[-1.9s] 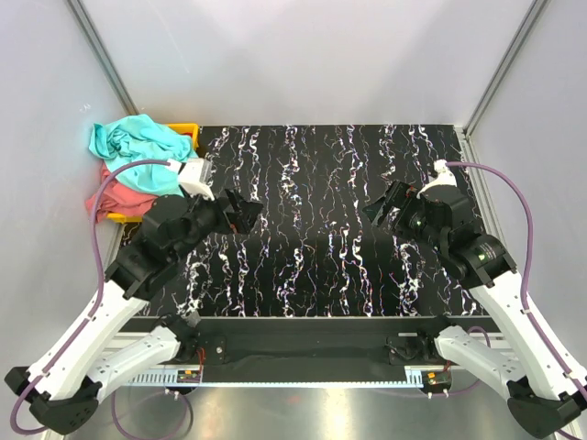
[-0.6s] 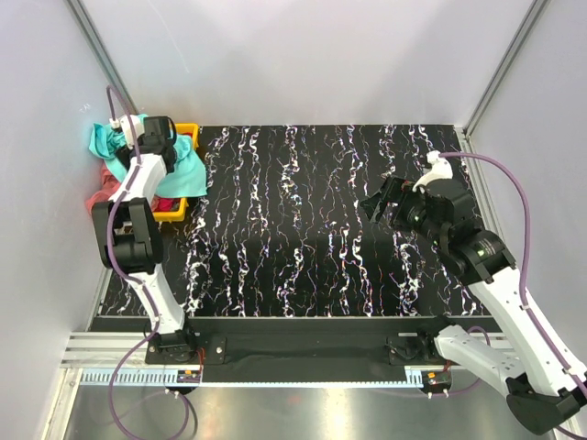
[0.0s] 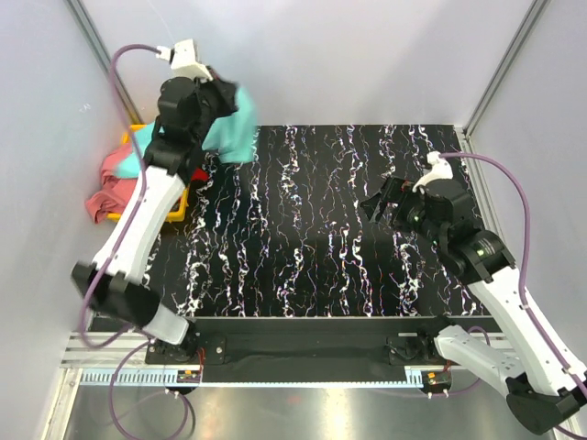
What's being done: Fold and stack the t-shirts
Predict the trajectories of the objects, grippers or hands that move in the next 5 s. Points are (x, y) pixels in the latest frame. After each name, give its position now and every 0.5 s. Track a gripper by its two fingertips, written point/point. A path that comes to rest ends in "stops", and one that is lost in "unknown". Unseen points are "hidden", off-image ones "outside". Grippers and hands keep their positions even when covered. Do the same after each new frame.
turquoise t-shirt: (195, 136) (346, 225) (345, 243) (345, 243) (345, 243) (345, 243) (345, 242) (346, 241) (346, 241) (312, 245) (258, 252)
robot's left gripper: (231, 84)/(231, 84) (277, 184)/(278, 184) (266, 226)/(287, 228) (307, 264)/(323, 276) (306, 273)/(321, 286) (304, 272)/(320, 286) (301, 272)/(317, 285) (302, 271)/(315, 281) (310, 280)/(316, 286) (294, 203)/(294, 203) (184, 140)/(184, 140)
robot's right gripper: (362, 204)/(392, 208) (371, 212)/(402, 221) (398, 216)/(424, 235) (416, 212)/(425, 229) (427, 211)/(434, 228) (432, 205)/(440, 219) (437, 214)/(437, 214) (442, 204)/(442, 204) (439, 208)/(439, 208) (461, 155)/(461, 155) (536, 128)/(536, 128)

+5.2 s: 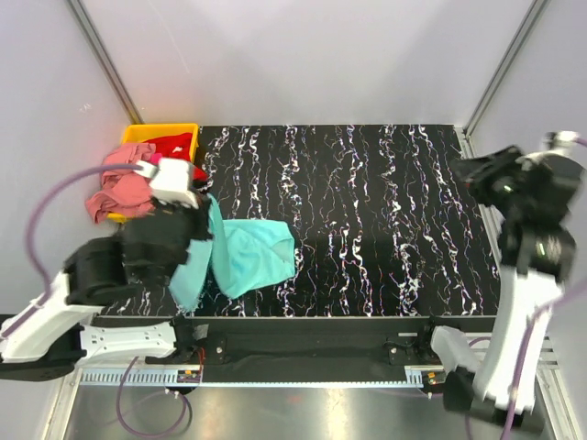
turquoise t-shirt: (233, 255) (231, 259) (229, 261) (257, 251) (339, 224) (337, 237) stops
robot's left gripper: (209, 200)/(209, 200) (200, 247)/(200, 247) (201, 249)/(201, 249) (212, 239)/(212, 239) (231, 252)/(231, 252) (236, 263)/(236, 263) (242, 262)/(242, 262) stops
robot's right gripper: (452, 162)/(456, 167) (303, 196)/(320, 200) (269, 221)/(285, 221) (311, 227)/(311, 227) (391, 247)/(393, 247) (392, 202)/(404, 206) (368, 201)/(377, 201) (368, 202)/(375, 201) stops

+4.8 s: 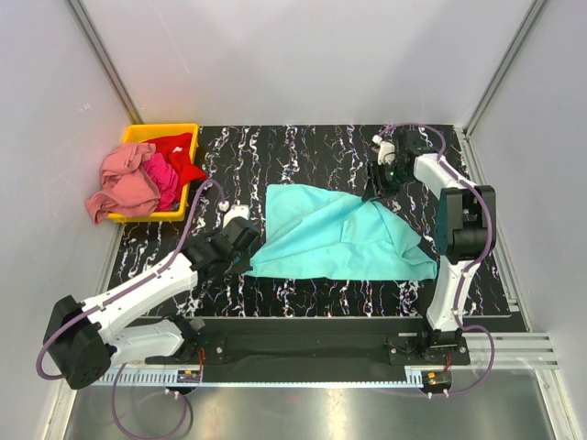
turquoise t-shirt: (337, 237) (337, 237) (336, 228) (336, 190) (349, 210) (366, 253) (337, 269) (336, 147) (339, 132) (321, 190) (319, 222)
robot's left gripper: (243, 262)/(243, 262) (243, 262)/(243, 262) (243, 262)/(243, 262) (242, 203)/(242, 203) (189, 134)/(189, 134) (184, 176)/(184, 176) (227, 137)/(227, 137) (212, 75)/(212, 75) (198, 125)/(198, 125) (224, 226)/(224, 226) (225, 257)/(225, 257)
robot's right gripper: (363, 200)/(370, 199) (365, 206)/(372, 205) (367, 206)/(367, 206) (386, 161)/(386, 161) (488, 108)/(488, 108) (581, 203)/(581, 203) (474, 119)/(474, 119) (459, 50)/(459, 50) (468, 98)/(468, 98) (420, 229)/(420, 229) (411, 257)/(411, 257)

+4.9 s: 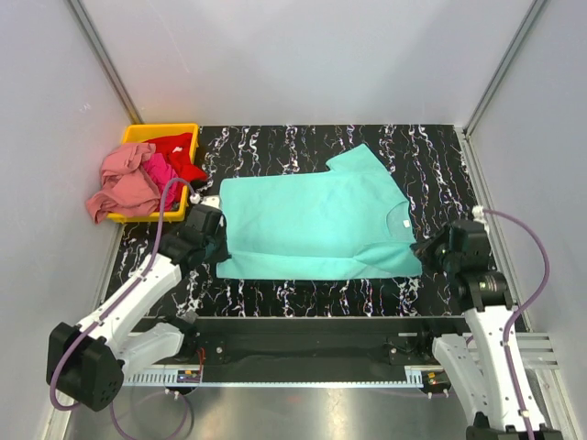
robot's left gripper: (225, 253)/(225, 253) (221, 260)/(221, 260) (218, 255)/(218, 255) (221, 249)/(221, 249) (221, 245)/(221, 245) (213, 245)/(224, 243) (220, 233)/(235, 229) (218, 248)/(233, 245) (216, 248)/(231, 245) (217, 233)/(236, 229) (225, 251)/(244, 246)
robot's right gripper: (412, 246)/(412, 246) (410, 253)/(410, 253) (406, 228)/(406, 228) (399, 214)/(399, 214) (398, 216)/(398, 216) (392, 210)/(392, 210) (389, 209)/(389, 209) (389, 202)/(389, 202) (386, 199)/(389, 199) (402, 203)/(413, 208) (406, 253)/(413, 260)

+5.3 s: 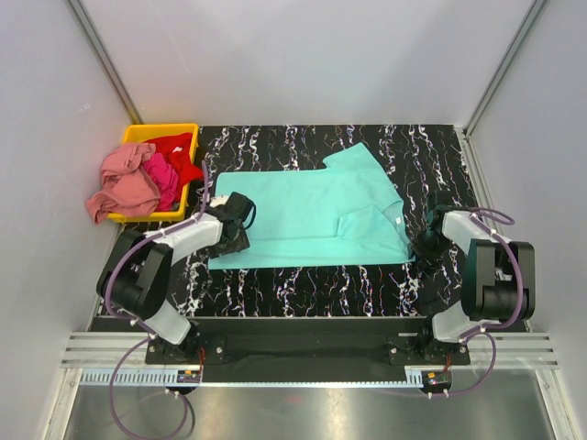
turquoise t-shirt: (313, 214) (320, 215) (320, 215) (337, 220) (340, 221) stops
robot's left gripper: (218, 255)/(237, 249) (220, 244)/(243, 236) (232, 234)/(256, 228) (226, 209)/(250, 203) (230, 174)/(252, 169) (233, 181)/(252, 176) (236, 182)/(255, 177) (239, 181)/(257, 176) (241, 181)/(258, 176) (241, 176)/(256, 172) (255, 181)/(255, 181)
robot's right gripper: (412, 258)/(418, 265) (423, 247)/(429, 254) (410, 244)/(415, 251) (431, 254)/(436, 262) (418, 184)/(435, 199) (400, 151)/(410, 158) (388, 144)/(397, 150) (383, 145)/(388, 149) (388, 147)/(388, 147) (389, 143)/(389, 143) (390, 139)/(390, 139)

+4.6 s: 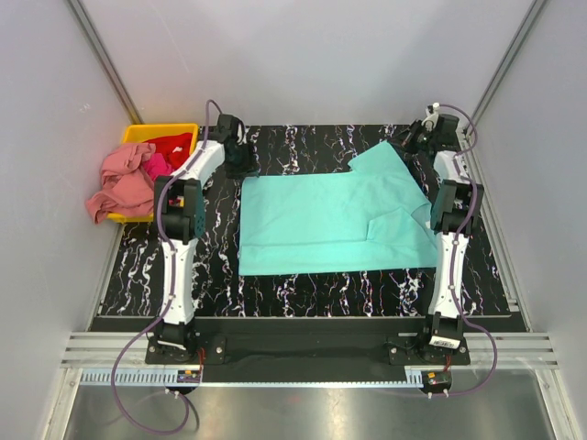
turquoise t-shirt: (341, 218) (341, 217) (341, 217) (341, 222) (341, 232) (339, 238) (338, 240) stops
robot's left gripper: (243, 178)/(257, 175) (254, 181)/(254, 181) (254, 174)/(254, 174) (251, 187)/(251, 187) (257, 202)/(257, 202) (250, 222)/(250, 222) (235, 227)/(250, 229) (238, 234)/(252, 235) (237, 247)/(242, 247) (235, 235)/(252, 234) (250, 240)/(266, 239)
robot's right gripper: (389, 141)/(389, 141) (391, 139)/(391, 139) (399, 134)/(399, 134) (413, 151)/(413, 151) (426, 175)/(426, 175) (422, 219)/(422, 219) (415, 227)/(415, 227) (412, 235)/(412, 235) (414, 244)/(414, 244) (413, 244)/(419, 252) (369, 228)/(373, 230)

